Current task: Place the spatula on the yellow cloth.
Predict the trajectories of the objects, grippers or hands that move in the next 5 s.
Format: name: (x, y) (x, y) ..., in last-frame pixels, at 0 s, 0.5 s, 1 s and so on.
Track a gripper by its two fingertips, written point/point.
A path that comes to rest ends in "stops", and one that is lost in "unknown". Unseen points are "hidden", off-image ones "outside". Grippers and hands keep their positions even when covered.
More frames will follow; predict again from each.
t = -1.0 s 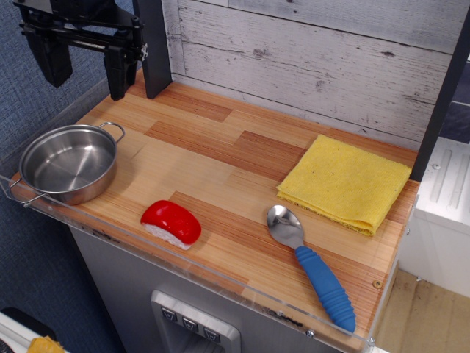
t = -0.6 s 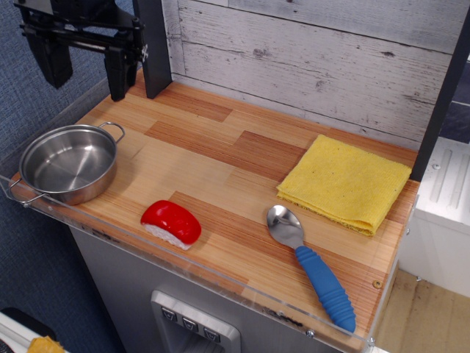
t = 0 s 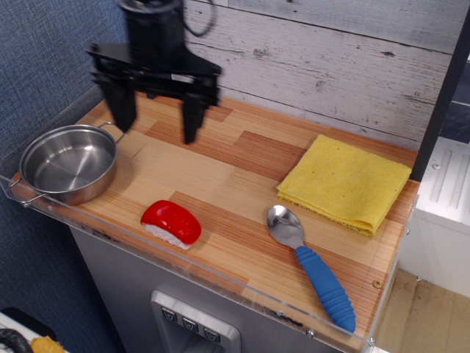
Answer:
blue-handled metal spoon: (311, 267) (311, 267) (311, 267) (311, 267) (311, 267) (311, 269) (305, 259) (307, 212) (311, 177) (326, 157) (335, 158)
black robot gripper: (126, 131)/(189, 142) (195, 181)/(263, 187) (248, 227)/(316, 229) (278, 264)/(343, 257) (289, 290)/(349, 279) (300, 289)/(338, 280) (296, 279)/(332, 271) (289, 229)/(325, 233) (292, 188)/(316, 199) (306, 164)/(319, 177) (316, 162)/(325, 174)

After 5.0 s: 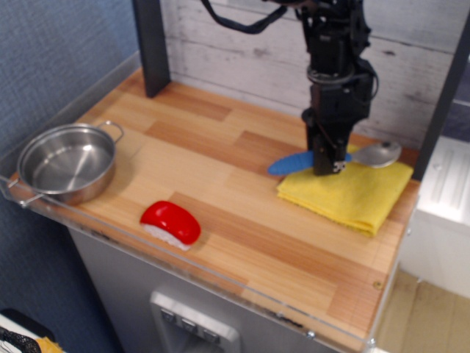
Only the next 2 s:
blue-handled metal spoon: (335, 158) (331, 169) (328, 173) stops
black robot gripper: (316, 162)/(325, 174) (312, 169)/(322, 185) (302, 163)/(322, 193) (294, 144)/(319, 179) (303, 160)/(339, 202)

